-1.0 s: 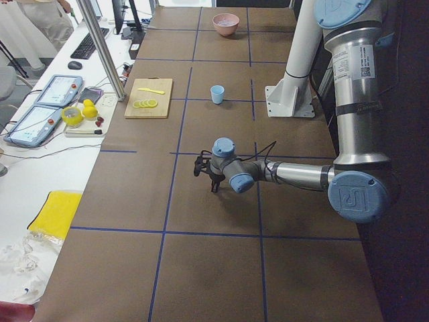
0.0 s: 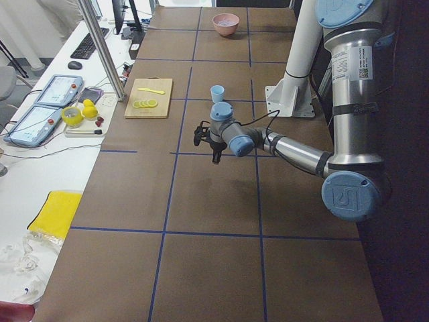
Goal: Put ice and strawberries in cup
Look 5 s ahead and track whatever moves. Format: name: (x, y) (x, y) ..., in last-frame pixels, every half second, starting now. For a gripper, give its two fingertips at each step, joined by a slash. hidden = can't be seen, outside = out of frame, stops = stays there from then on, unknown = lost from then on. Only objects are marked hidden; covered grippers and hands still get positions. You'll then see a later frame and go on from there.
small red strawberry: (216, 162) (215, 130) (213, 98) hidden hidden hidden hidden hidden hidden hidden hidden
black two-finger gripper: (215, 164)/(217, 161) (214, 132)/(215, 129) (213, 100)/(214, 98) (214, 88)/(216, 85) (215, 83)/(218, 81) (214, 90)/(216, 88) (214, 98)/(215, 95) (206, 112)/(206, 109) (192, 137)/(189, 133) (171, 194)/(174, 192) (179, 223)/(182, 220)

